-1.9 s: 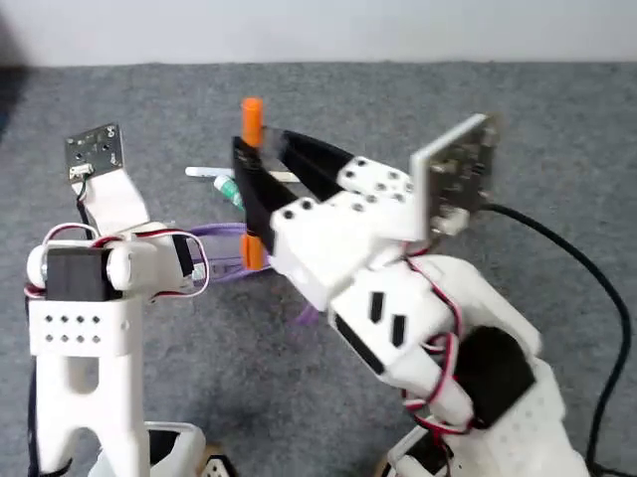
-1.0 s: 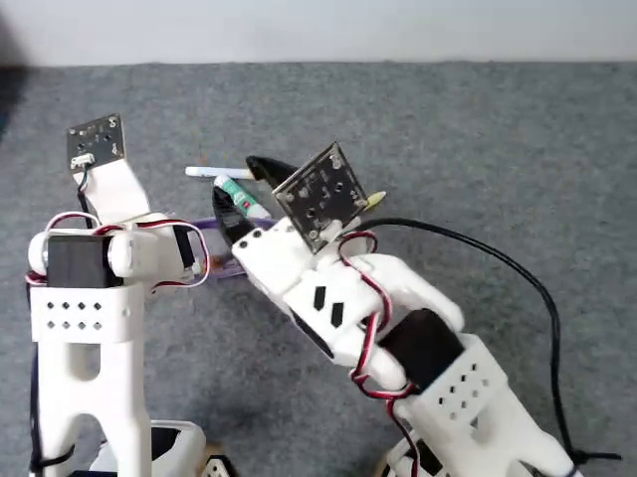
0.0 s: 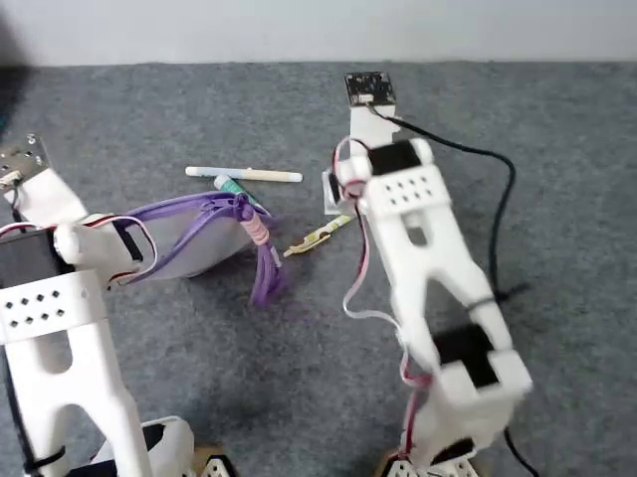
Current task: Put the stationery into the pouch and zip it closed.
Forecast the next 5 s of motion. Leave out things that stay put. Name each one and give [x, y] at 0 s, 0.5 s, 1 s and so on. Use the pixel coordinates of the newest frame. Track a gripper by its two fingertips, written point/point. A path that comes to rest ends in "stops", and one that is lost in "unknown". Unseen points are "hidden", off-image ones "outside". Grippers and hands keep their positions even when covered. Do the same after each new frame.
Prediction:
yellow patterned pen: [334, 225] [343, 224] [351, 224] [358, 212] [340, 166] [278, 169] [192, 132] [185, 156] [218, 206] [263, 263] hidden
clear pouch with purple zipper: [185, 236] [185, 238] [185, 239] [189, 241] [202, 242] [205, 241] [210, 241] stops
left gripper: [139, 247]/[143, 255] [140, 250]/[144, 258] [140, 252]/[144, 260] [147, 252]/[151, 260] [170, 253]/[174, 261] [173, 249]/[177, 257] [176, 246]/[180, 254] stops
right gripper: [353, 204]/[383, 199] [357, 200]/[380, 197] [360, 197]/[378, 196] [362, 175]/[375, 176] [336, 124]/[354, 122] [257, 129]/[283, 118] [158, 106]/[182, 87] [155, 134]/[177, 114] [190, 184]/[213, 163] [236, 239]/[259, 217] [241, 244]/[267, 217]

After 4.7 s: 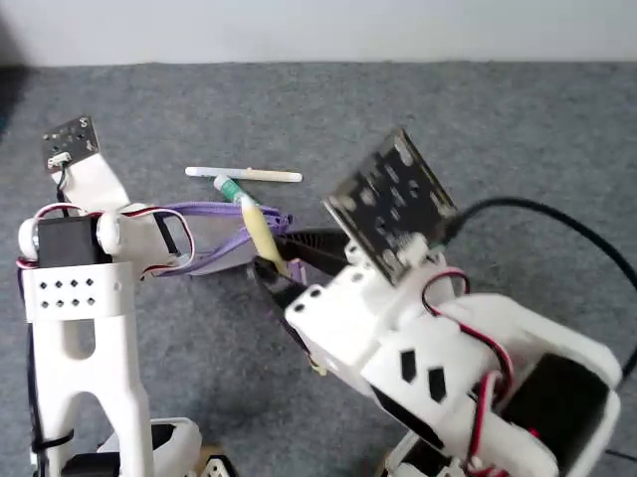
green and white glue stick: [245, 201] [245, 201] [245, 201] [245, 201] [245, 201] [245, 201] [244, 201] [243, 203] [241, 205] [299, 190] [342, 216]
clear pouch with purple zipper: [211, 241] [211, 241] [211, 241] [210, 241] [203, 239] [195, 239] [197, 242] stops
left gripper: [177, 245]/[181, 253] [177, 245]/[181, 253] [177, 245]/[181, 253] [176, 245]/[180, 253] [168, 245]/[172, 253] [161, 248]/[165, 256] [164, 251]/[168, 259] stops
right gripper: [254, 261]/[278, 238] [232, 233]/[260, 203] [211, 205]/[243, 168] [244, 159]/[270, 131] [314, 135]/[332, 127] [291, 179]/[316, 170] [252, 204]/[276, 190] [252, 212]/[270, 198] [251, 220]/[264, 206] [306, 206]/[319, 192] [348, 234]/[360, 218]

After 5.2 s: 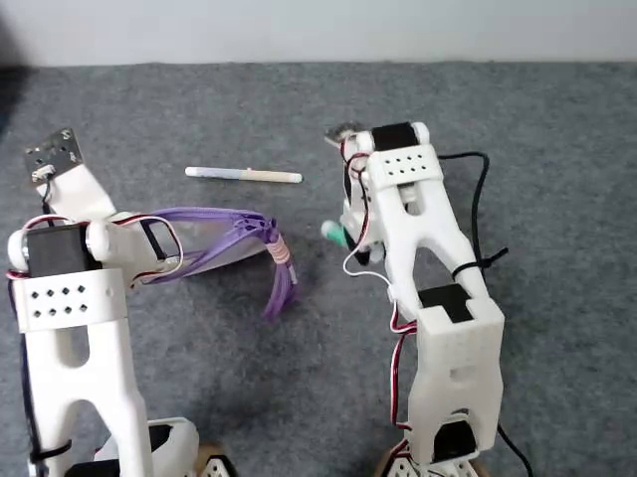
green and white glue stick: [352, 241] [367, 266] [355, 264] [355, 269] [352, 257] [285, 227] [193, 196] [194, 223] [195, 250] stops
right gripper: [359, 261]/[370, 243] [345, 266]/[370, 248] [331, 261]/[356, 245] [336, 265]/[352, 253] [327, 247]/[346, 234] [260, 217]/[285, 202] [163, 172]/[198, 155] [203, 168]/[230, 154] [243, 164]/[263, 153] [280, 191]/[301, 179] [287, 201]/[308, 183]

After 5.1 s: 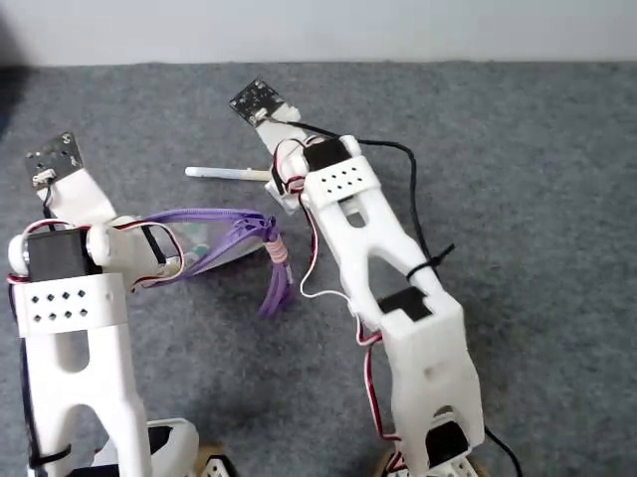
pale blue and peach pen: [244, 174] [244, 174] [246, 174] [264, 172] [299, 170] [332, 183] [355, 242] [360, 276] [358, 280] stops
right gripper: [287, 202]/[308, 182] [279, 196]/[298, 170] [274, 191]/[289, 170] [287, 189]/[294, 178] [314, 188]/[322, 177] [339, 203]/[348, 191] [363, 263]/[376, 248] [360, 287]/[376, 271] [339, 270]/[358, 255] [318, 252]/[340, 238] [326, 248]/[340, 238]

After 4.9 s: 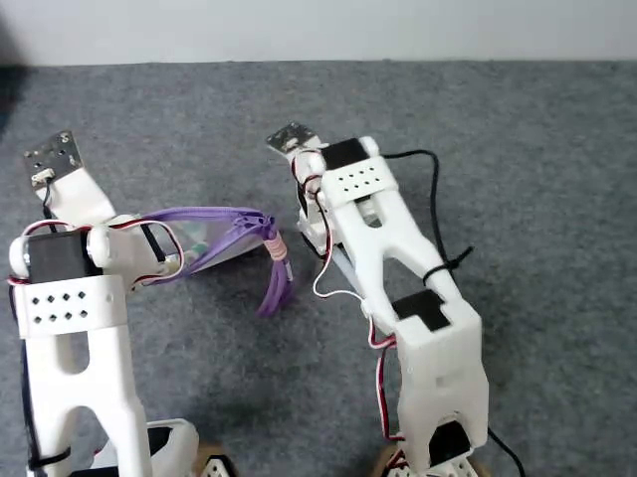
yellow patterned pen: hidden hidden hidden hidden hidden hidden hidden hidden [219, 268] [223, 292] hidden
pale blue and peach pen: [356, 283] [370, 275] [250, 236] [194, 185] [189, 207] [194, 259] [195, 265] [206, 266] [227, 282] [227, 308] [225, 315]
clear pouch with purple zipper: [199, 245] [199, 245] [199, 245] [199, 245] [199, 245] [199, 246] [200, 249] [208, 253] [228, 273] [237, 297] [235, 303]
left gripper: [165, 254]/[169, 262] [165, 254]/[169, 262] [165, 254]/[169, 262] [165, 254]/[169, 262] [165, 254]/[169, 262] [165, 255]/[169, 263] [166, 257]/[170, 265] [169, 265]/[173, 273] [179, 283]/[183, 291] [182, 297]/[186, 305] [182, 300]/[186, 308]
right gripper: [322, 253]/[335, 242] [341, 228]/[357, 220] [210, 185]/[239, 167] [147, 135]/[174, 116] [153, 159]/[179, 137] [198, 187]/[227, 158] [248, 221]/[274, 199] [289, 244]/[310, 230] [295, 245]/[317, 230] [308, 252]/[339, 231] [309, 272]/[344, 246]

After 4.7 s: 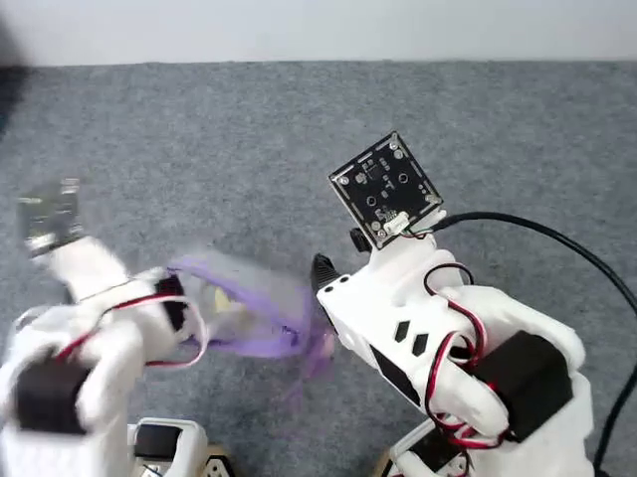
orange and black marker: hidden hidden hidden hidden hidden hidden hidden hidden [327, 329] [306, 350] [292, 365]
yellow patterned pen: [223, 300] hidden hidden hidden hidden hidden hidden hidden [282, 330] [270, 355] [262, 372]
green and white glue stick: hidden hidden hidden [235, 301] [235, 299] [241, 297] hidden hidden [296, 309] [281, 328] [271, 340]
pale blue and peach pen: [225, 316] [225, 315] [224, 313] [224, 312] [224, 309] [227, 304] hidden [221, 258] [268, 324] [287, 400] [279, 422]
clear pouch with purple zipper: [239, 305] [233, 302] [228, 299] [222, 296] [219, 295] [225, 286] [232, 271] [241, 259] [271, 318] [287, 377] [287, 388]
left gripper: [181, 303]/[185, 311] [182, 298]/[186, 306] [182, 293]/[186, 301] [183, 288]/[187, 296] [183, 285]/[187, 293] [185, 281]/[189, 290] [195, 263]/[193, 278] [227, 240]/[183, 270] [243, 234]/[180, 283] [243, 232]/[170, 301] [216, 236]/[148, 307]
right gripper: [317, 255]/[353, 232] [303, 283]/[338, 256] [289, 310]/[322, 281] [275, 338]/[307, 305] [274, 353]/[294, 334] [300, 307]/[315, 295] [289, 264]/[311, 245] [297, 241]/[317, 223] [303, 205]/[319, 194] [314, 205]/[332, 191] [321, 243]/[341, 227]

